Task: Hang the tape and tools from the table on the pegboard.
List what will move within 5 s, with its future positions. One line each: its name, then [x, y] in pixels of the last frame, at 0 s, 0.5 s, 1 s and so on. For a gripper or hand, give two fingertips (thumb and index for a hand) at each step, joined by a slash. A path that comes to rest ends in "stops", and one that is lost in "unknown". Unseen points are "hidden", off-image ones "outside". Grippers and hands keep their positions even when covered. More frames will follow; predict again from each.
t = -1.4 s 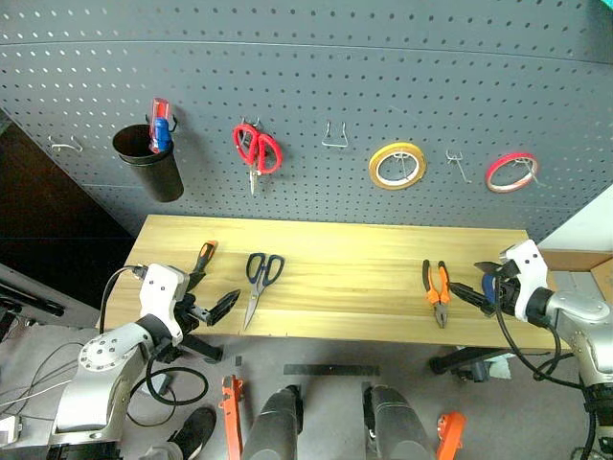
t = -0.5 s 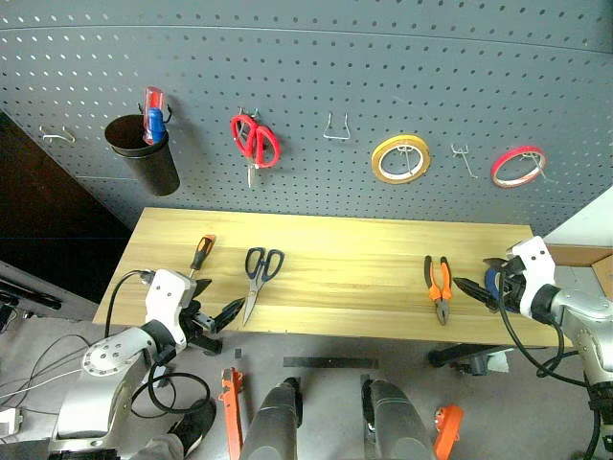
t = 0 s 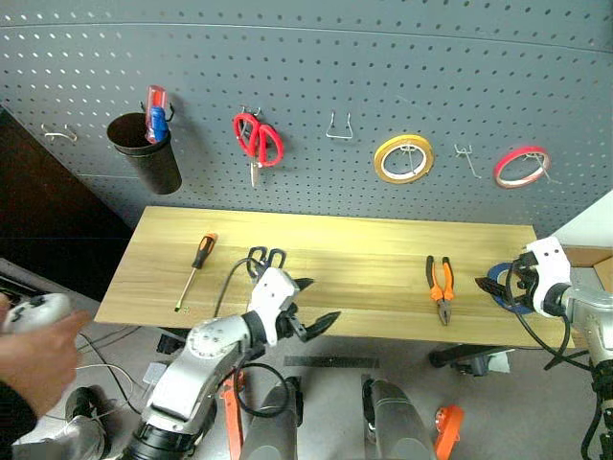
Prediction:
blue tape roll: [511, 287] [511, 278] [511, 270] [509, 265] [511, 258] [527, 209] [497, 166] [494, 157] [489, 154] [459, 152] [446, 143]
orange and black pliers: [441, 289] [440, 282] [440, 275] [440, 270] [440, 271] [440, 269] [440, 269] [440, 269] [436, 267] stops
blue-handled scissors: [261, 279] [256, 274] [252, 270] [250, 267] [251, 267] [251, 266] [251, 266] [251, 266] [248, 269] stops
orange and black screwdriver: [197, 268] [191, 264] [185, 259] [181, 257] stops
white handheld controller: [38, 321] [81, 316] [123, 311] [144, 309] [52, 331] hidden hidden hidden hidden hidden hidden
left gripper: [314, 281]/[340, 312] [341, 280]/[370, 314] [368, 280]/[399, 315] [384, 279]/[418, 315] [371, 270]/[405, 303] [355, 245]/[390, 278] [347, 240]/[384, 268] [342, 236]/[379, 264] [341, 233]/[378, 261] [336, 232]/[373, 259] [331, 233]/[367, 259]
right gripper: [475, 279]/[500, 273] [478, 281]/[503, 273] [480, 284]/[506, 272] [487, 283]/[504, 274] [492, 271]/[503, 265] [496, 219]/[508, 216] [466, 179]/[478, 175] [462, 174]/[475, 169] [456, 172]/[470, 166] [429, 172]/[442, 166] [415, 163]/[428, 157]
human hand: [3, 297]/[87, 314] [53, 294]/[124, 312] [102, 290]/[160, 309] [127, 288]/[178, 309] [11, 310]/[100, 324] outside outside outside outside outside outside

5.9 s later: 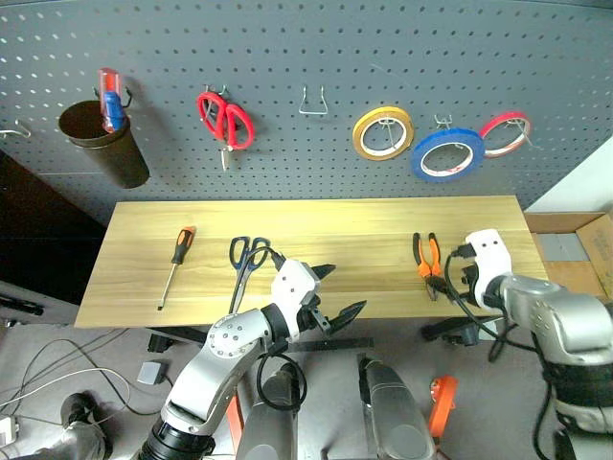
blue tape roll: [447, 155] [455, 159] [456, 159] [458, 159] [458, 159] [459, 160] [460, 160] [456, 159] stops
orange and black pliers: [427, 265] [432, 268] [431, 268] [419, 251] [370, 170] [322, 89] [299, 34] [302, 37] [301, 46] [314, 77] [313, 79]
left gripper: [336, 266]/[366, 301] [336, 265]/[366, 300] [334, 261]/[364, 297] [325, 255]/[357, 288] [298, 236]/[334, 264] [271, 217]/[312, 240] [242, 187]/[292, 206] [248, 177]/[300, 199] stops
right gripper: [425, 279]/[458, 271] [427, 273]/[455, 267] [424, 273]/[446, 268] [416, 262]/[428, 258] [363, 187]/[381, 180] [311, 111]/[333, 102] [285, 58]/[311, 50] [289, 61]/[313, 53] [289, 69]/[312, 61] [306, 101]/[326, 94] [288, 104]/[333, 88]

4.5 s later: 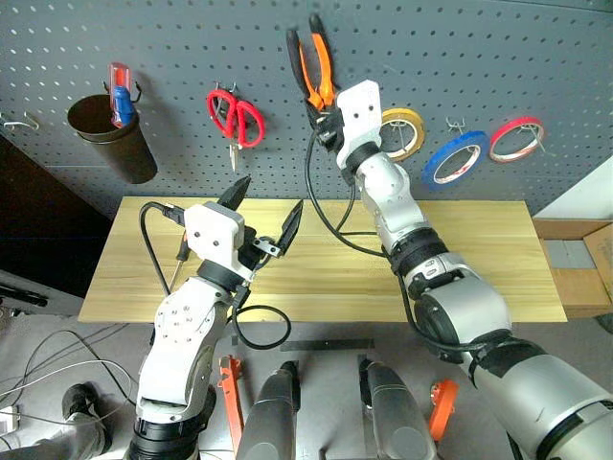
orange and black pliers: [314, 77] [313, 79] [317, 81] [319, 82] [322, 83] [327, 83] stops
blue-handled scissors: [250, 270] [245, 272] [246, 272] [246, 272] [248, 271] [251, 270] [250, 272] [249, 266] [251, 207] [250, 159] [238, 139]
left gripper: [250, 176]/[303, 199] [250, 176]/[303, 200] [239, 214]/[285, 229] [230, 250]/[270, 260] [228, 271]/[262, 281] [235, 274]/[258, 280] [240, 281]/[251, 283] [241, 282]/[251, 285] [247, 228]/[257, 232] [249, 182]/[259, 187] [239, 166]/[250, 171]
right gripper: [306, 101]/[326, 94] [288, 104]/[333, 88] [331, 150]/[381, 129] [349, 220]/[391, 192] [336, 284]/[361, 251] [333, 283]/[358, 249] [334, 277]/[359, 242] [335, 261]/[362, 226] [333, 219]/[366, 184] [329, 181]/[367, 146] [327, 185]/[363, 149]

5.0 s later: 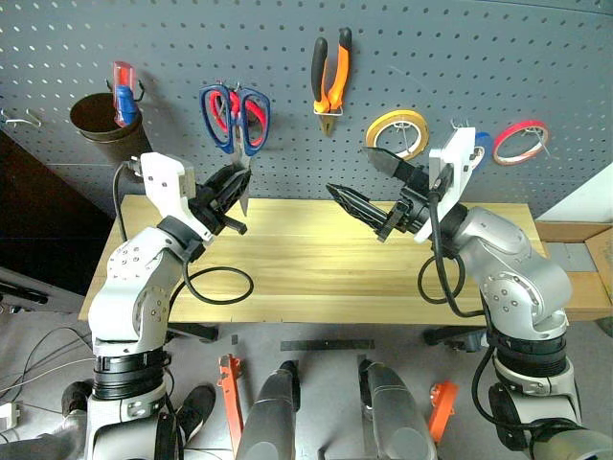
orange and black pliers: [330, 82] [332, 82] [325, 82] [318, 82] [336, 83] [334, 82] [333, 78] [327, 76] [327, 76] [327, 74] [327, 71]
blue-handled scissors: [238, 139] [229, 139] [227, 141] [226, 143] [242, 141] [242, 140] [240, 137] [231, 136] stops
orange and black screwdriver: hidden hidden hidden [175, 264] [187, 257] [184, 258] [180, 257] [178, 259] stops
left gripper: [239, 166]/[250, 171] [232, 166]/[242, 170] [211, 183]/[235, 188] [190, 199]/[228, 206] [169, 246]/[207, 252] [159, 241]/[192, 248] [160, 233]/[190, 241] [168, 249]/[200, 257] [173, 239]/[206, 245] [175, 238]/[205, 244] [178, 241]/[197, 246]
right gripper: [327, 185]/[363, 149] [326, 185]/[362, 149] [325, 186]/[361, 150] [324, 187]/[360, 151] [310, 224]/[340, 189] [306, 247]/[333, 213] [303, 243]/[332, 210] [303, 240]/[332, 206] [303, 236]/[333, 205] [302, 234]/[332, 204] [302, 227]/[333, 197]

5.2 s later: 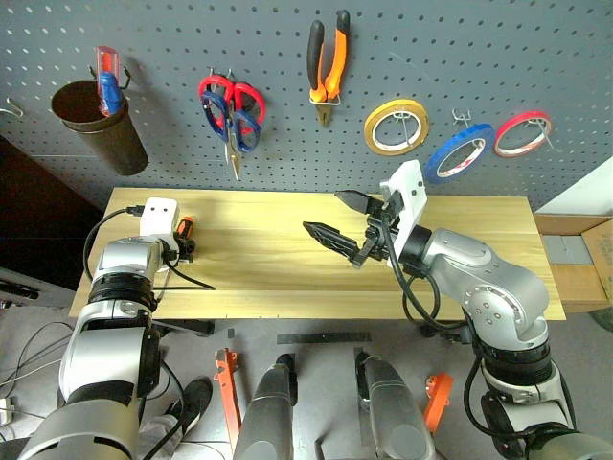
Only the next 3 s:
blue tape roll: [459, 153] [463, 154] [468, 156] [473, 160] [469, 161] stops
orange and black pliers: [328, 69] [330, 68] [337, 69] [345, 73] [342, 75] stops
blue-handled scissors: [232, 130] [231, 129] [237, 127] stops
orange and black screwdriver: [175, 255] [181, 239] [173, 216] [125, 73] [50, 5] [80, 57] [97, 83]
left gripper: [179, 241]/[193, 245] [181, 227]/[193, 231] [172, 206]/[183, 209] [119, 67]/[134, 71] [21, 0]/[40, 0] [62, 55]/[82, 56] [77, 79]/[110, 80]
right gripper: [303, 223]/[334, 193] [298, 220]/[329, 187] [294, 220]/[322, 184] [285, 204]/[313, 166] stops

